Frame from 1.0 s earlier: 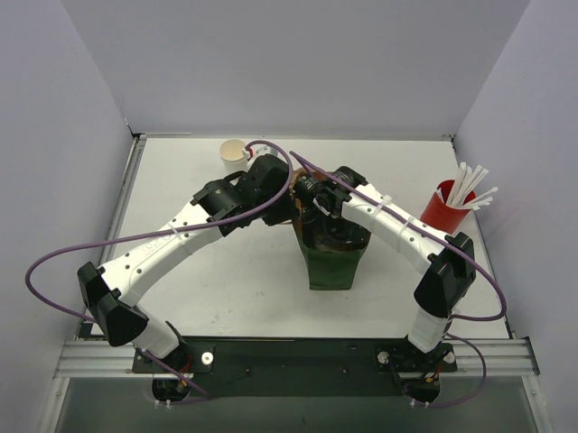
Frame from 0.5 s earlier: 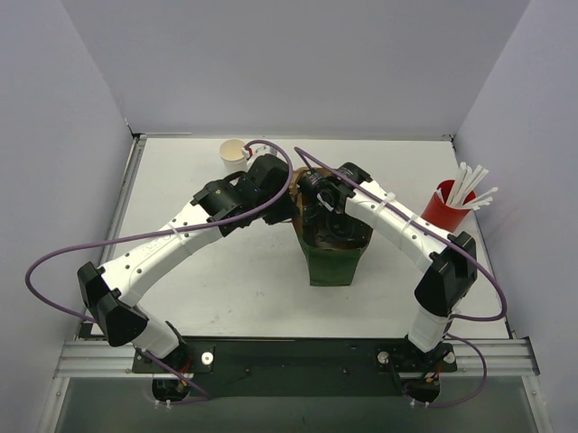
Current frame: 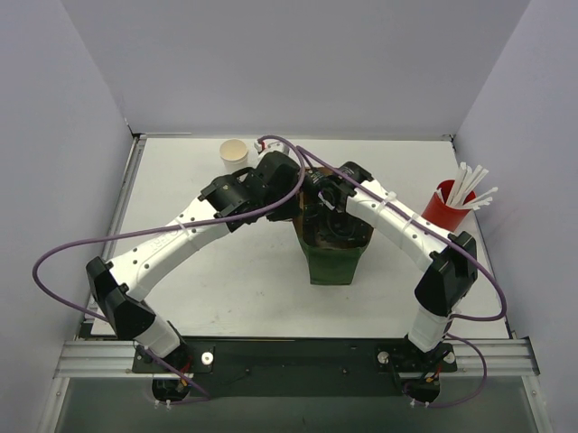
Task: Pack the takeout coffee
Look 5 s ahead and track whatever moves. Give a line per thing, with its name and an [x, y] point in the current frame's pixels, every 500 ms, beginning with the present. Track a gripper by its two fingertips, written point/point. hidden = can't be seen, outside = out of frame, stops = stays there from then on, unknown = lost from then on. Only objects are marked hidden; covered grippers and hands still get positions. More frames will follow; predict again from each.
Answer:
green paper bag: [331, 229] [331, 232] [331, 236] [324, 236] [321, 236] [320, 235] [317, 234] [311, 232] [308, 232] stops
white lidded coffee cup: hidden hidden [331, 244] [320, 248] [316, 249] [316, 249] [314, 248] [310, 246] [307, 247] [304, 247] [303, 246]
robot's left gripper: [297, 211]/[297, 211] [289, 219]/[289, 219] [289, 221]/[289, 221] [288, 218]/[288, 218] [287, 218]/[287, 218] [287, 217]/[287, 217] [286, 218]/[286, 218] [280, 216]/[280, 216] [284, 214]/[285, 214] [276, 204]/[282, 205] [277, 205]/[283, 205]
robot's right gripper: [315, 253]/[350, 250] [314, 249]/[348, 247] [310, 244]/[344, 243] [302, 238]/[337, 238] [302, 236]/[336, 236] [305, 230]/[340, 231] [315, 218]/[351, 221] [358, 193]/[393, 204] [410, 193]/[440, 206] [431, 180]/[451, 191] [442, 178]/[458, 188]

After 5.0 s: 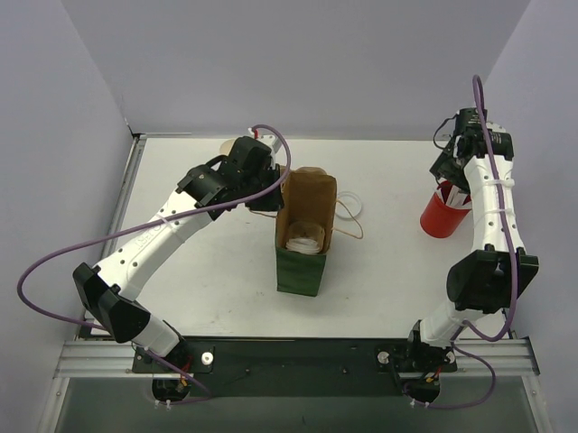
white wrapped straw: [461, 192] [461, 192] [461, 192] [461, 195] [464, 193] [465, 184] [450, 175] [396, 164] [336, 190] [309, 224] [297, 240]
robot's left gripper: [278, 204]/[283, 205] [277, 200]/[282, 201] [274, 200]/[279, 200] [273, 200]/[278, 200] [270, 199]/[276, 199] [269, 199]/[275, 199] [267, 197]/[277, 197] [267, 195]/[277, 195] [265, 188]/[275, 188] [259, 187]/[270, 186] [218, 185]/[251, 181]
robot's right gripper: [443, 179]/[459, 188] [456, 185]/[471, 194] [456, 196]/[465, 201] [464, 198]/[464, 198] [472, 185]/[472, 185] [476, 169]/[476, 169] [461, 170]/[461, 170] [425, 168]/[425, 168] [349, 186]/[349, 186] [314, 191]/[342, 192] [363, 185]/[397, 196]

